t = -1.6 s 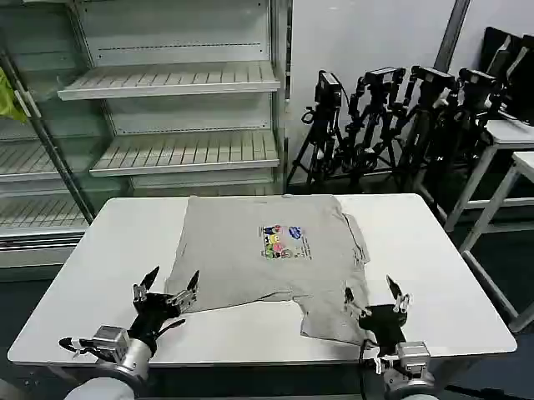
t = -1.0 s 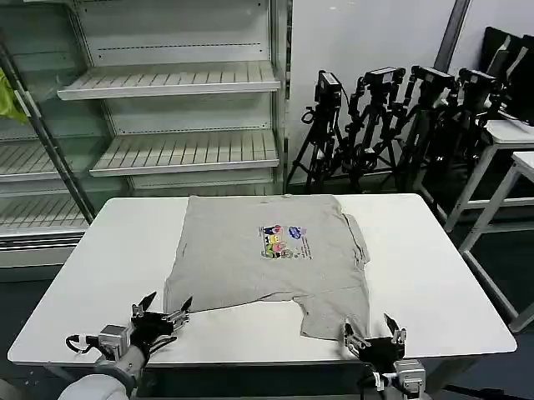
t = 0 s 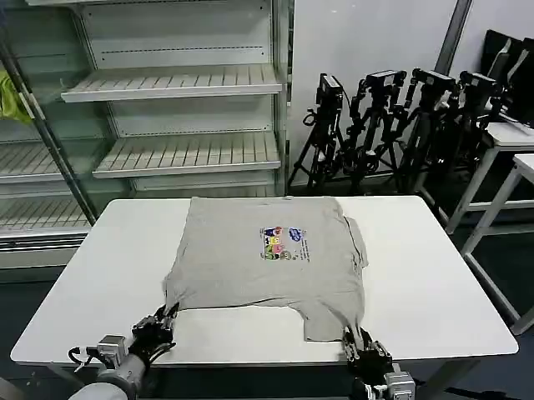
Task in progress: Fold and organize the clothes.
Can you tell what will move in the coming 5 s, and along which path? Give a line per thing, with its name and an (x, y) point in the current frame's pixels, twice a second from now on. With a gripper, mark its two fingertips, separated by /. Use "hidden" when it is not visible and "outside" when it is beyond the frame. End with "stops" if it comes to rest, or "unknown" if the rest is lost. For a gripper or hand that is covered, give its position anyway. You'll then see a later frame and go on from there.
robot's left gripper: (175, 314)/(177, 314) (182, 319)/(184, 319) (173, 315)/(175, 315) (169, 301)/(171, 301) (173, 283)/(175, 283) (176, 263)/(178, 263) (165, 259)/(193, 263) (163, 264)/(192, 267) (168, 282)/(196, 284) (183, 282)/(185, 282) (187, 282)/(189, 282)
robot's right gripper: (353, 334)/(353, 334) (359, 333)/(359, 333) (378, 325)/(378, 325) (387, 297)/(387, 297) (382, 267)/(382, 267) (376, 248)/(376, 248) (352, 251)/(380, 248) (357, 255)/(386, 251) (359, 272)/(388, 268) (369, 276)/(369, 276) (363, 277)/(363, 277)

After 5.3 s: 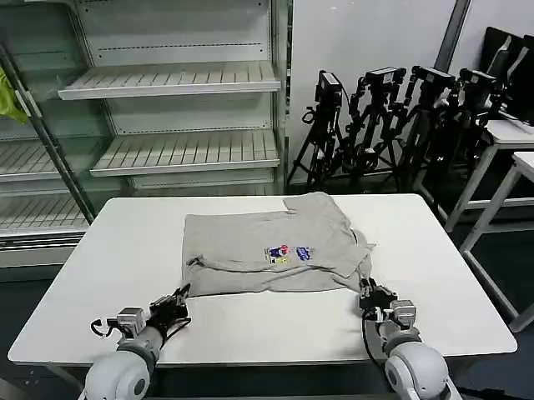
gray printed shirt: (277, 251) (278, 263) (279, 284) stops
robot's left gripper: (186, 282)/(188, 282) (183, 292)/(185, 292) (159, 317)/(191, 318) (148, 309)/(182, 311) (157, 270)/(188, 271) (172, 243)/(200, 244) (177, 236)/(203, 237) (180, 234)/(205, 234) (191, 240)/(193, 240) (194, 242)/(195, 242) (189, 235)/(191, 235)
robot's right gripper: (365, 278)/(365, 278) (373, 294)/(373, 294) (364, 315)/(397, 309) (373, 287)/(409, 283) (357, 238)/(388, 236) (335, 211)/(361, 208) (330, 204)/(355, 201) (330, 210)/(354, 209) (339, 216)/(339, 216) (335, 218)/(335, 218) (338, 202)/(338, 202)

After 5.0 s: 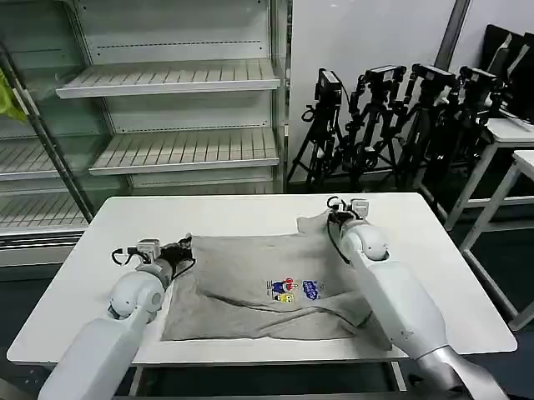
gray printed shirt: (279, 284) (279, 279) (280, 289) (279, 301) (279, 302) (279, 302) (279, 302) (273, 302) (265, 302) (210, 300) (213, 298)
robot's left gripper: (189, 235)/(191, 235) (182, 226)/(183, 226) (181, 242)/(182, 242) (180, 270)/(182, 271) (165, 278)/(195, 282) (160, 285)/(190, 285) (181, 291)/(183, 291) (191, 297)/(192, 297) (179, 293)/(181, 293) (112, 279)/(113, 279) (128, 263)/(129, 262)
robot's right gripper: (338, 202)/(338, 202) (348, 194)/(348, 194) (352, 219)/(352, 219) (367, 254)/(367, 254) (354, 268)/(383, 265) (362, 273)/(394, 270) (367, 284)/(400, 282) (370, 286)/(404, 284) stops

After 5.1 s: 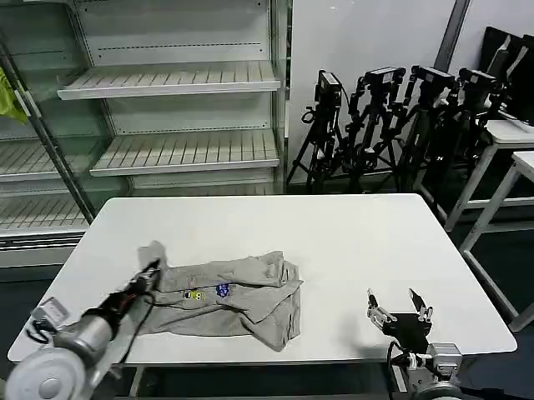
gray printed shirt: (217, 298) (242, 297) (244, 298) (244, 298) (244, 298) (244, 298) (245, 298) (247, 299) (249, 299) (208, 287) (133, 264)
robot's left gripper: (145, 261)/(146, 260) (224, 254)/(225, 254) (254, 271)/(272, 259) (244, 265)/(263, 252) (183, 275)/(206, 266) (179, 293)/(201, 285) (194, 288)/(212, 278) (213, 280)/(214, 280) (215, 285)/(216, 284) (202, 276)/(203, 275) (107, 234)/(108, 234)
robot's right gripper: (373, 286)/(407, 285) (375, 288)/(409, 288) (375, 287)/(409, 287) (369, 286)/(403, 286) (370, 286)/(403, 285) (372, 286)/(406, 285) (377, 285)/(412, 284) (381, 285)/(415, 285) (381, 284)/(416, 284) (380, 281)/(415, 282) (367, 273)/(401, 272)

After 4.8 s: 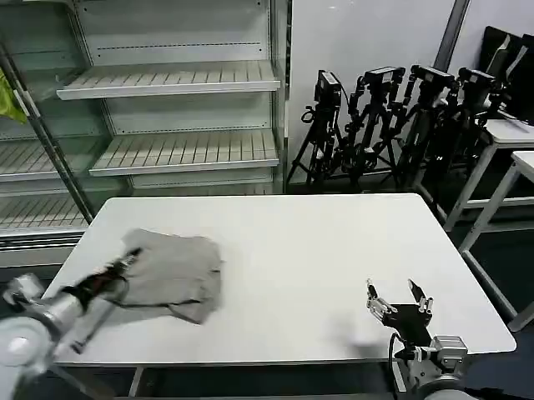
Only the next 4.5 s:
gray printed shirt: (165, 274) (86, 250) (153, 283) (195, 276) (227, 273) (237, 273) stops
robot's left gripper: (154, 255)/(155, 254) (86, 215)/(88, 215) (178, 272)/(180, 273) (238, 268)/(239, 268) (255, 254)/(279, 250) (266, 232)/(289, 224) (201, 231)/(228, 228) (153, 256)/(184, 255) (140, 263)/(173, 263) (135, 265)/(169, 265)
robot's right gripper: (374, 278)/(408, 278) (359, 270)/(393, 268) (360, 274)/(394, 273) (362, 280)/(397, 280) (361, 283)/(395, 282) (362, 279)/(397, 277) (358, 269)/(393, 267) (362, 266)/(397, 265) (363, 266)/(399, 264) (370, 265)/(407, 264)

